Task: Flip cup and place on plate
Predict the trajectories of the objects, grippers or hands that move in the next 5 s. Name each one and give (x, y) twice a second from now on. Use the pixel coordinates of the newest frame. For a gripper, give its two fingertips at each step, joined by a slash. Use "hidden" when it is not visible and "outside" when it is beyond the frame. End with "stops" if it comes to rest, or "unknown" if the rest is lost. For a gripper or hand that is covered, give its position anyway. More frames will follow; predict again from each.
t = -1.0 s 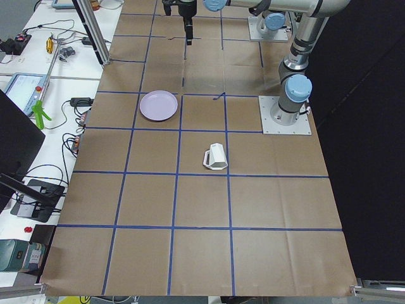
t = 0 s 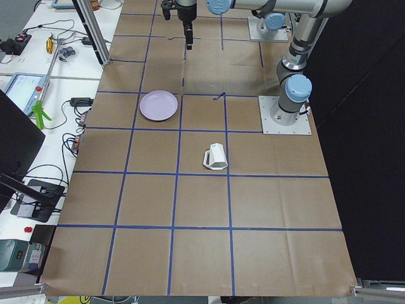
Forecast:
white faceted cup: (216, 157) (216, 157) (216, 157) (216, 157) (216, 157) (216, 157) (216, 157) (216, 157) (216, 155) (215, 150) (208, 137)
black robot gripper: (189, 49)/(189, 46) (200, 92)/(200, 88) (210, 132)/(210, 127) (223, 161)/(222, 156) (223, 161)/(222, 159) (221, 157)/(221, 161) (220, 154)/(220, 161) (219, 154)/(219, 160) (219, 152)/(219, 157) (218, 150)/(218, 153) (210, 139)/(210, 140)

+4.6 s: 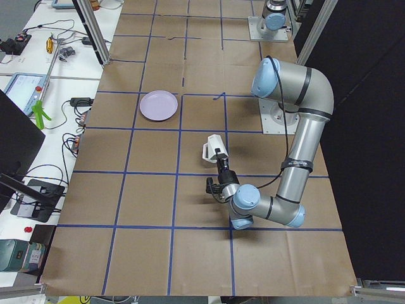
white faceted cup: (215, 149) (205, 132) (194, 116) (181, 96) (161, 73) (157, 78) (154, 83) (156, 89) (159, 96) (160, 99) (160, 99)
black robot gripper: (218, 149)/(218, 151) (207, 135)/(207, 135) (197, 120)/(197, 119) (183, 98)/(183, 96) (163, 64)/(162, 62) (160, 69)/(159, 67) (157, 74)/(156, 72) (157, 78)/(154, 76) (156, 83)/(153, 79) (163, 80)/(160, 75) (180, 63)/(178, 59)

